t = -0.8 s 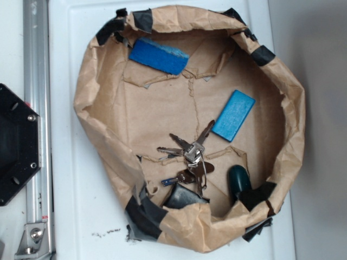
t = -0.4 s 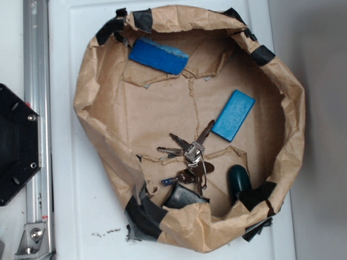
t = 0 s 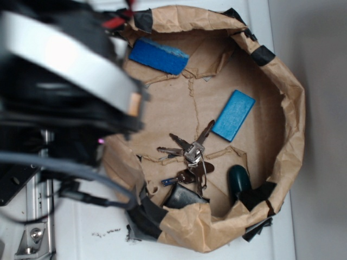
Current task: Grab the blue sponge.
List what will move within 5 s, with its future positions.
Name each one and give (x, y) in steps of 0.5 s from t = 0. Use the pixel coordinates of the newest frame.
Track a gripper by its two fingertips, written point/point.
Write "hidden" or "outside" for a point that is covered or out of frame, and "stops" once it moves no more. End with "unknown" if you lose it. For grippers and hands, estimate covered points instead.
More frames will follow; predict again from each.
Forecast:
black robot gripper: (95, 127)/(106, 79) (139, 102)/(154, 58) (165, 102)/(181, 60) (175, 104)/(191, 63) (154, 97)/(170, 54) (151, 90)/(167, 47) (148, 82)/(165, 39) (149, 75)/(167, 36) (150, 73)/(167, 36) (153, 72)/(165, 43) (155, 77)/(165, 52)

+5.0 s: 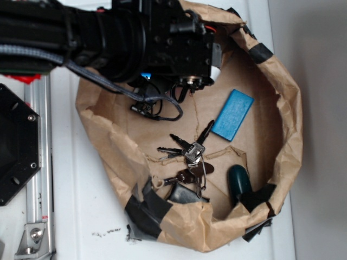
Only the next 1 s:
black robot gripper: (155, 77)/(165, 52) (153, 83)/(163, 58) (147, 103)/(156, 75)

